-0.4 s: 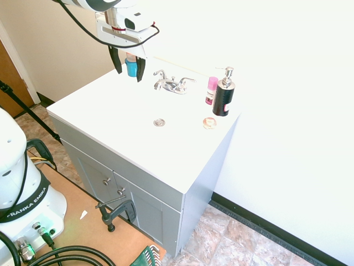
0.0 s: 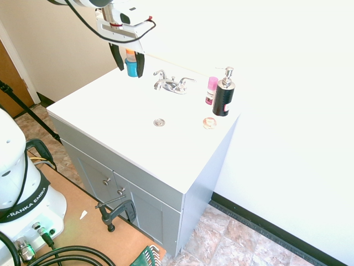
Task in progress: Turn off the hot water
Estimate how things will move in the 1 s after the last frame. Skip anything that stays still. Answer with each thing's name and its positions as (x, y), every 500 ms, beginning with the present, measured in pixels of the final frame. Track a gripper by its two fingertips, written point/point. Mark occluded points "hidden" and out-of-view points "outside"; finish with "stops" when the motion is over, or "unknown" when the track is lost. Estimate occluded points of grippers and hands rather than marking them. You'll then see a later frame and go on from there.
robot gripper: (122, 70)/(140, 76) (151, 77)/(165, 79) (157, 73)/(170, 74)

